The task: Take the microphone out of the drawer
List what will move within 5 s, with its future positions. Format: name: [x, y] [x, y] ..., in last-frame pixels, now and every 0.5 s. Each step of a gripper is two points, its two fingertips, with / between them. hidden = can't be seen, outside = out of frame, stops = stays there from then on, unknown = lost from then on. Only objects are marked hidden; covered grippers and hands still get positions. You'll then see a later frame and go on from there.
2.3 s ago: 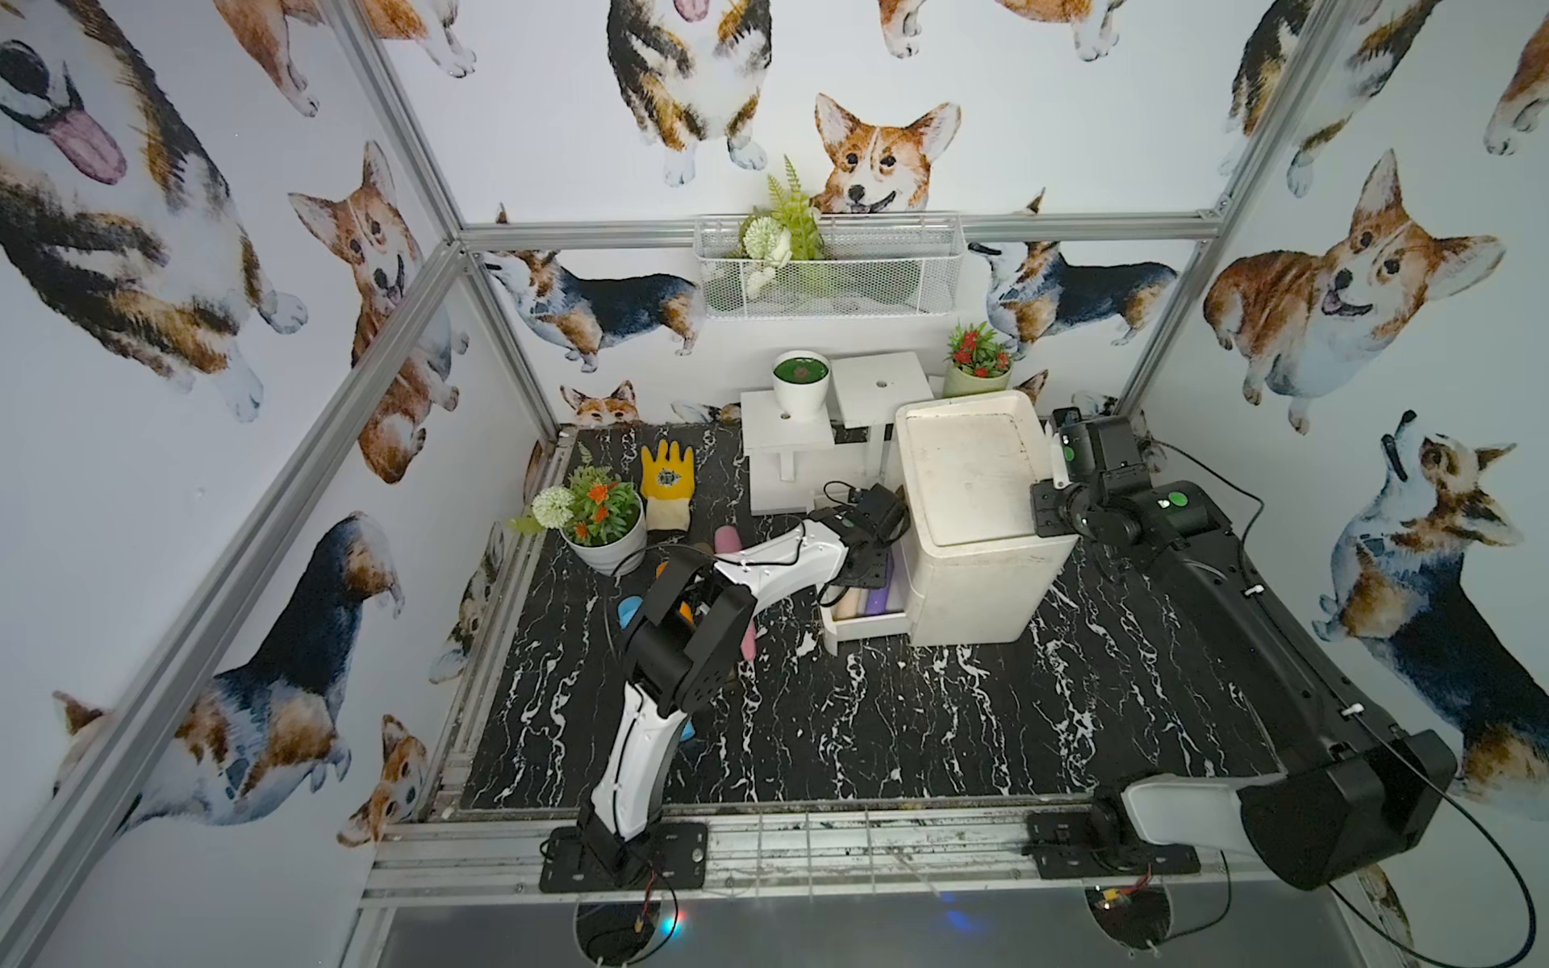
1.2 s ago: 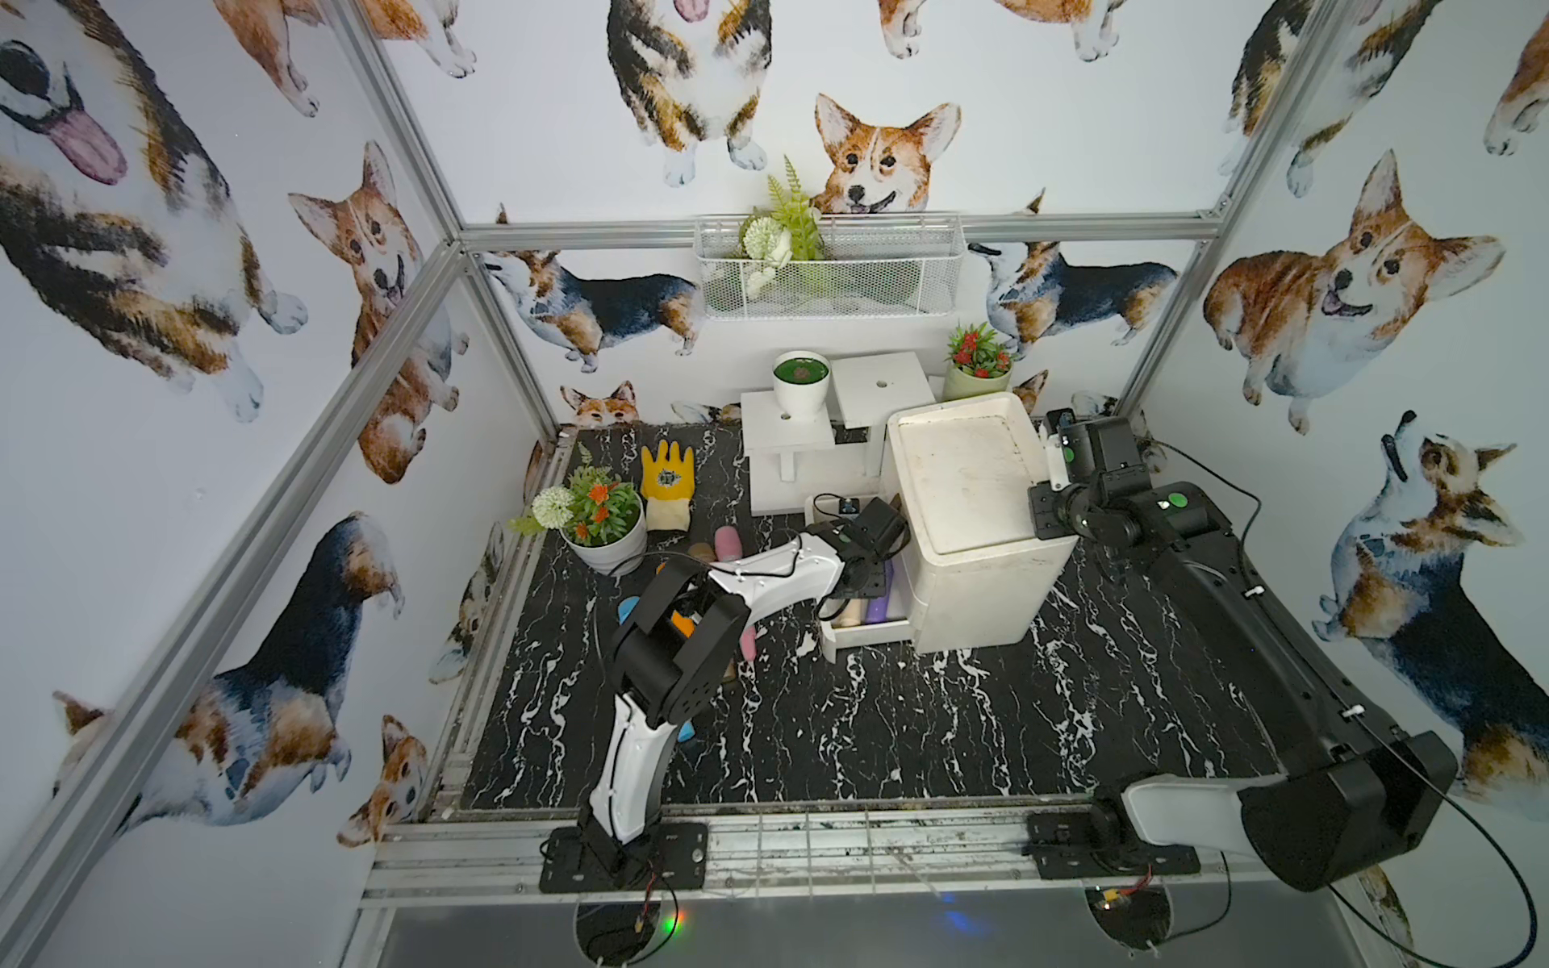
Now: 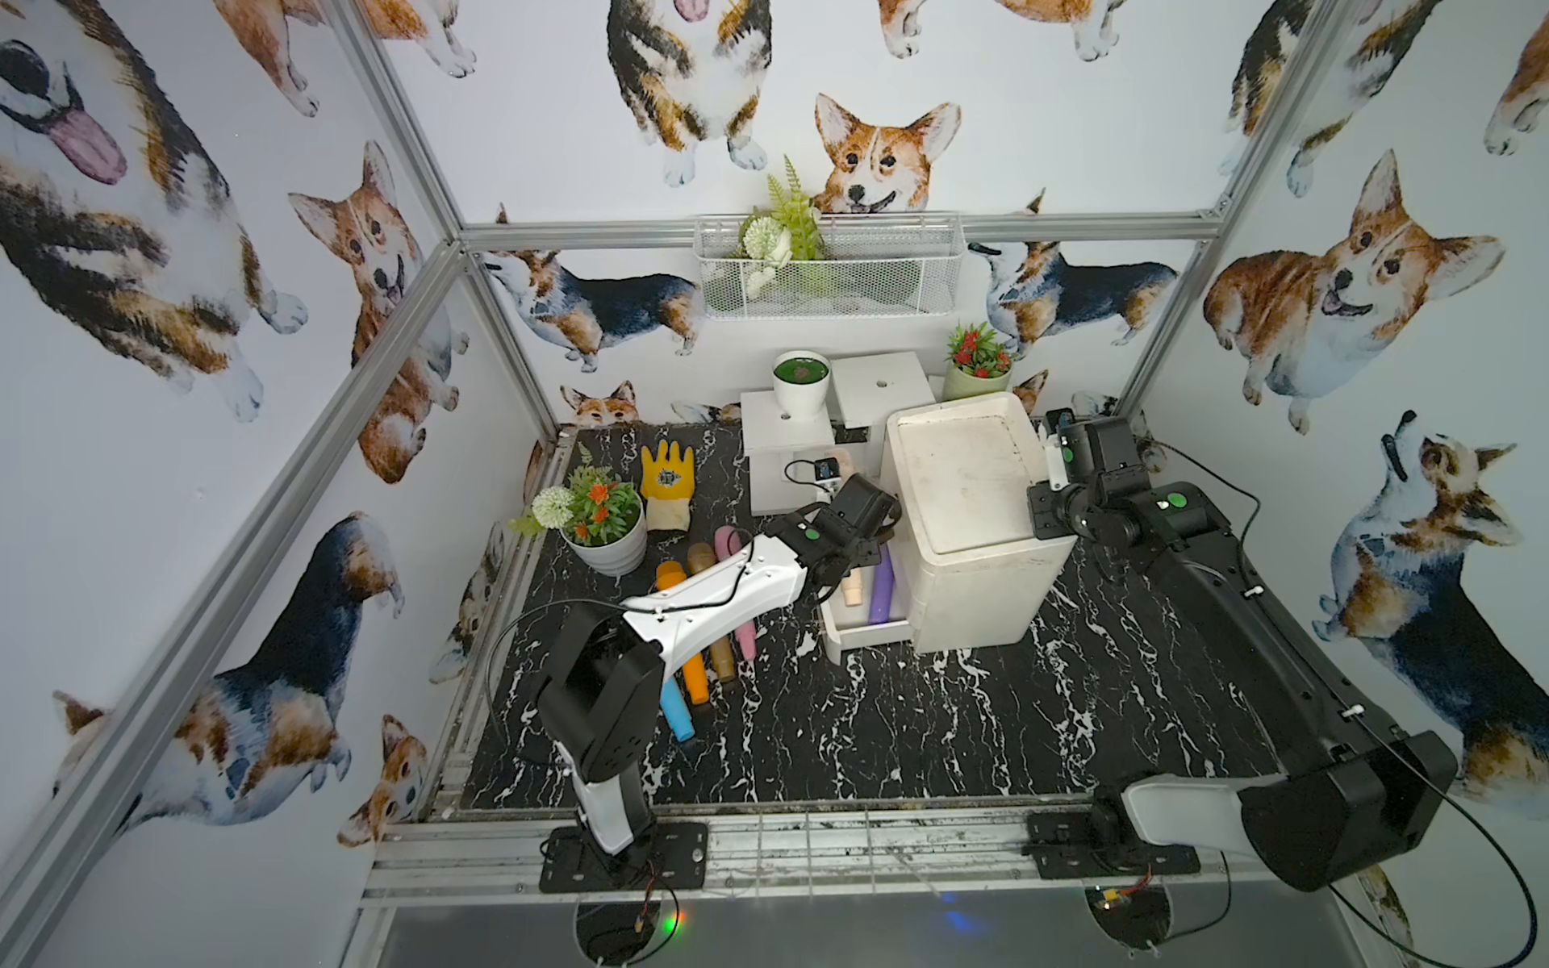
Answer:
beige microphone: [845, 547] [807, 555] [777, 569] [773, 583] [770, 591] [771, 593] [779, 592] [791, 590] stops
left gripper: [837, 547]/[857, 549] [800, 555]/[819, 557] [770, 566]/[789, 569] [765, 580]/[785, 580] [762, 586]/[782, 586] [760, 587]/[787, 587] [760, 576]/[797, 579] [779, 558]/[818, 563] [826, 551]/[863, 559] [857, 550]/[888, 560] [866, 555]/[893, 564]

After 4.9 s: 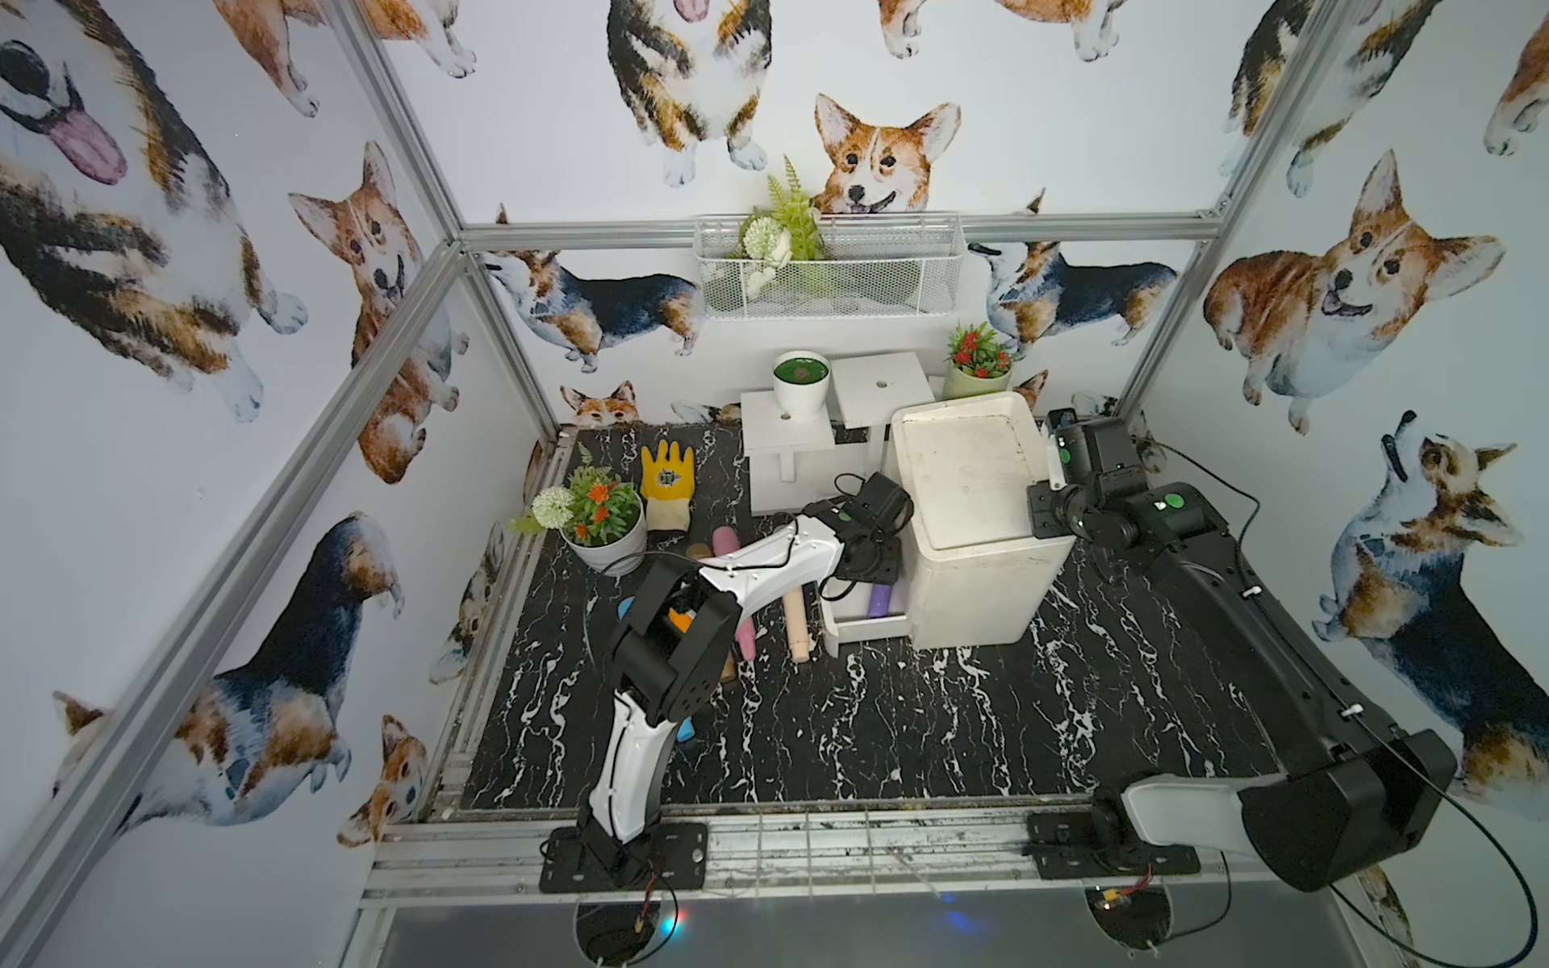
purple microphone: [881, 564] hidden hidden [876, 559] [874, 559] [874, 561] hidden hidden hidden [818, 528] [772, 552]
left gripper: [867, 552]/[893, 561] [864, 566]/[893, 574] [864, 569]/[893, 576] [867, 571]/[886, 576] [867, 571]/[886, 576] [867, 571]/[886, 576] [864, 567]/[884, 572] [860, 562]/[880, 567] [847, 552]/[867, 557] [808, 542]/[828, 547] [765, 561]/[784, 566]

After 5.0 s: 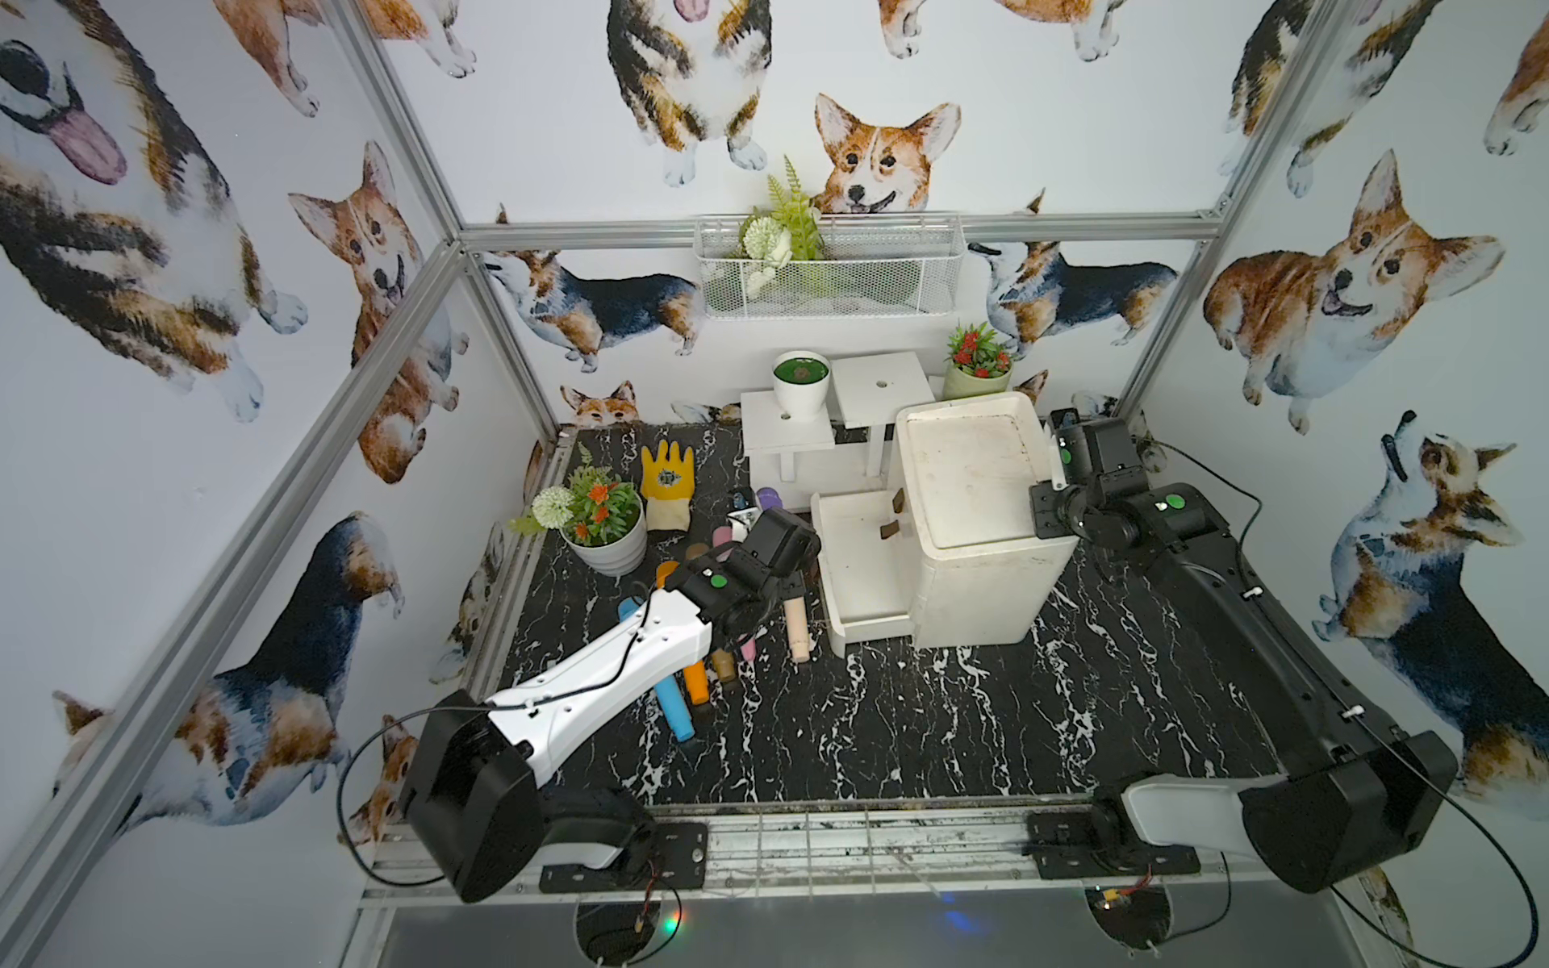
purple microphone: [772, 552] [758, 570] [758, 581] [760, 588] stops
left gripper: [765, 561]/[784, 566] [750, 579]/[770, 582] [750, 590]/[770, 593] [753, 598]/[772, 598] [760, 598]/[779, 598] [760, 600]/[782, 600] [754, 597]/[786, 597] [750, 587]/[787, 589] [748, 572]/[781, 576] [786, 566]/[800, 568] [805, 564]/[817, 567]

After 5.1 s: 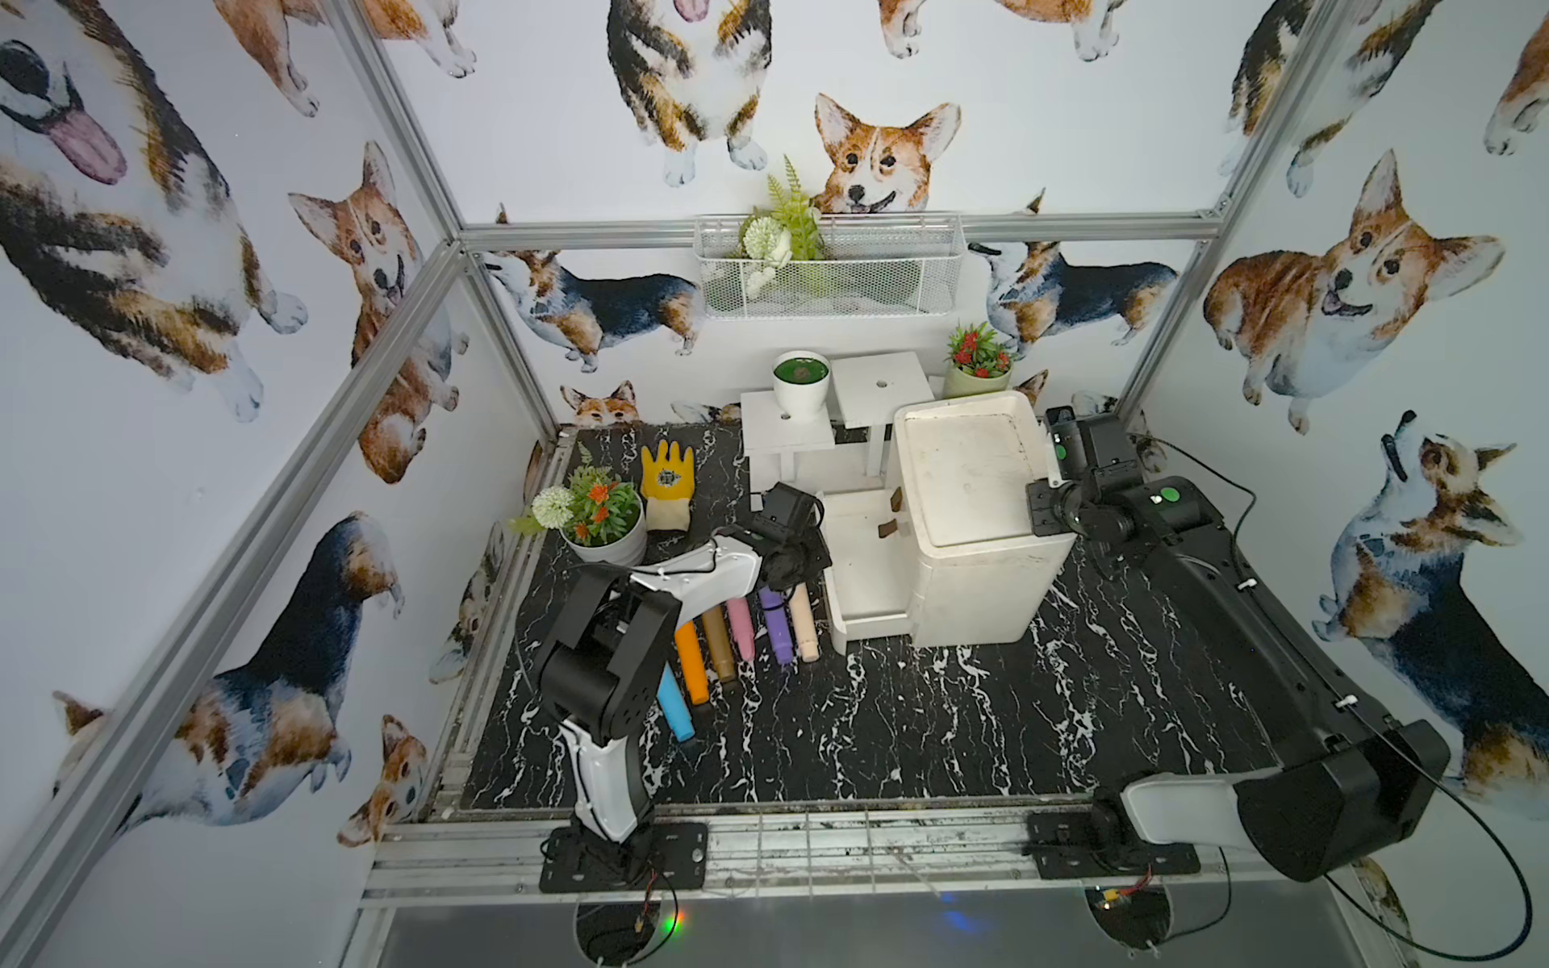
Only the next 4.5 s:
white drawer: [874, 569] [894, 565] [929, 564] stops
left gripper: [808, 564]/[821, 566] [828, 561]/[840, 563] [864, 559]/[876, 561] [880, 557]/[891, 560] [853, 547]/[866, 552] [778, 549]/[791, 553] [685, 579]/[697, 582] [637, 621]/[649, 623] [630, 620]/[643, 621] [632, 610]/[644, 610]
right gripper: [1031, 503]/[1033, 518] [1031, 503]/[1033, 518] [1031, 503]/[1033, 518] [1030, 502]/[1033, 517] [1025, 499]/[1027, 514] [1038, 494]/[1040, 509] [1085, 489]/[1085, 504] [1084, 560]/[1084, 573] [1072, 589]/[1075, 600] [1062, 598]/[1067, 607]

